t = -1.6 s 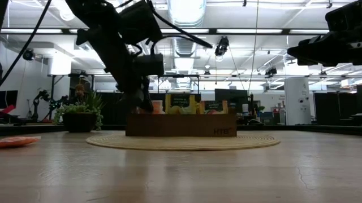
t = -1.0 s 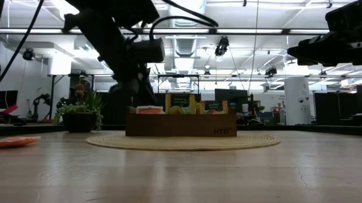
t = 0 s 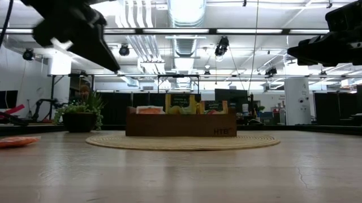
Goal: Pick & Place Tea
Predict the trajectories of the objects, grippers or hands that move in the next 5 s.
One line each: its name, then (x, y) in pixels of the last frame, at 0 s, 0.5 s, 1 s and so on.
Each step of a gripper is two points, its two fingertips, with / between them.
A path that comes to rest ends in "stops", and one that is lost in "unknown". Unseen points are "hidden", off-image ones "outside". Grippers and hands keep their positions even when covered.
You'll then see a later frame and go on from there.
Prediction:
white and orange tea packet: (15, 142) (15, 142) (15, 142) (15, 142) (15, 142) (15, 142) (15, 142) (15, 142) (18, 141) (22, 140) (27, 128)
robot's left gripper: (118, 65)/(118, 65) (76, 49)/(76, 49) (24, 57)/(24, 57) outside outside outside outside outside outside outside outside

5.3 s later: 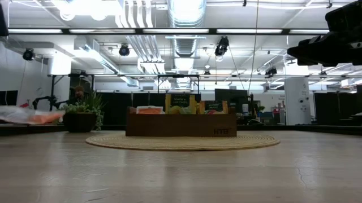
white and orange tea packet: (29, 116) (80, 101) (112, 89) (139, 81) (147, 93) (151, 102) (151, 106) (150, 110) stops
robot's left gripper: outside (43, 93)/(43, 93) (105, 64)/(105, 64) (122, 68)/(122, 68) (135, 75)/(135, 75) (138, 90)/(138, 90) (139, 91)/(139, 91) (137, 96)/(133, 100) (141, 79)/(130, 90) (125, 66)/(118, 70) (143, 87)/(143, 87)

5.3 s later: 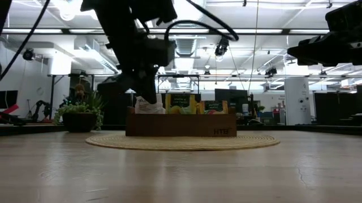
white and orange tea packet: (150, 112) (150, 113) (150, 115) (149, 117) (149, 117) (147, 116) (143, 116) (140, 117) (146, 115) stops
wooden tea box: (181, 123) (181, 123) (181, 124) (182, 124) (181, 124) (183, 125) (179, 125) (173, 125) (179, 124) stops
robot's left gripper: (153, 98)/(153, 98) (152, 103)/(152, 103) (151, 105)/(151, 105) (150, 118)/(150, 118) (151, 116)/(151, 116) (150, 120)/(150, 120) (148, 111)/(148, 111) (143, 121)/(143, 121) (145, 110)/(145, 110) (141, 104)/(141, 104) (100, 71)/(100, 71)

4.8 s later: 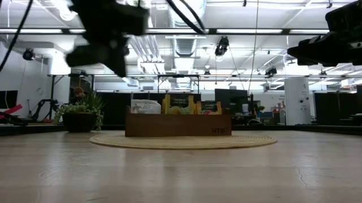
white and orange tea packet: hidden hidden hidden hidden hidden hidden hidden (133, 67) (146, 76) (147, 90) (148, 95)
robot's left gripper: (126, 75)/(126, 75) (52, 71)/(52, 71) outside outside outside outside (17, 90)/(17, 90) (134, 49)/(134, 49) (151, 59)/(151, 59) (148, 80)/(148, 80) (150, 83)/(150, 83)

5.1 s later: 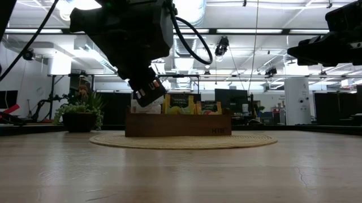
white and orange tea packet: (148, 95) (144, 103) (142, 109) (140, 114) stops
robot's left gripper: (150, 83)/(150, 83) (146, 91)/(146, 91) (142, 98)/(142, 98) (142, 102)/(143, 106) (146, 89)/(149, 98) (139, 62)/(140, 66) (119, 63)/(119, 63) (118, 50)/(118, 50) (113, 41)/(113, 41) (119, 51)/(119, 51) (109, 46)/(109, 46)

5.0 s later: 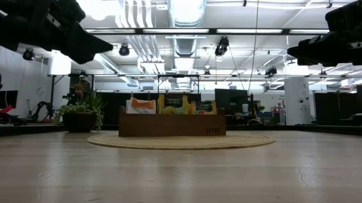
robot's left gripper: (109, 46)/(109, 46) (92, 32)/(92, 32) (79, 21)/(79, 21) (79, 21)/(79, 21) (81, 37)/(81, 37) (81, 51)/(81, 51) (82, 54)/(82, 54) stops

